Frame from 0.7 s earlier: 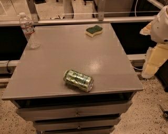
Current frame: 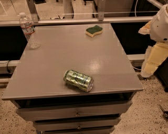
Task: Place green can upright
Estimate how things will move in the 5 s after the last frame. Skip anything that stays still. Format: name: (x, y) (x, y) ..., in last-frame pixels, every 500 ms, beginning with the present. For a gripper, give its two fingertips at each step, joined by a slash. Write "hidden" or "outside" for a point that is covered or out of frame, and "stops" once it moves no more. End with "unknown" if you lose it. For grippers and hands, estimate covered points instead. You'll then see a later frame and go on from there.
green can: (78, 81) (78, 81) (78, 81) (78, 81) (78, 81) (78, 81) (80, 78) (80, 71) (76, 56) (71, 45) (68, 45)
robot gripper: (144, 76)/(139, 32) (118, 81)/(120, 39) (92, 86)/(100, 46) (72, 91)/(85, 53) (65, 95)/(78, 58) (62, 96)/(74, 65) (68, 89)/(76, 69) (70, 78)/(75, 65) (64, 60)/(70, 47) (59, 47)/(65, 34) (56, 45)/(62, 33)

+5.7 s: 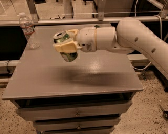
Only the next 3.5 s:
green can: (66, 46) (66, 49) (67, 51) (68, 54) (69, 58) (71, 61) (72, 62) (72, 62)
robot gripper: (54, 46)/(61, 33) (55, 49)/(62, 35) (56, 51)/(63, 38) (58, 54)/(64, 41) (60, 58)/(66, 45) (63, 66)/(69, 47) (70, 76)/(75, 46) (83, 76)/(89, 45)

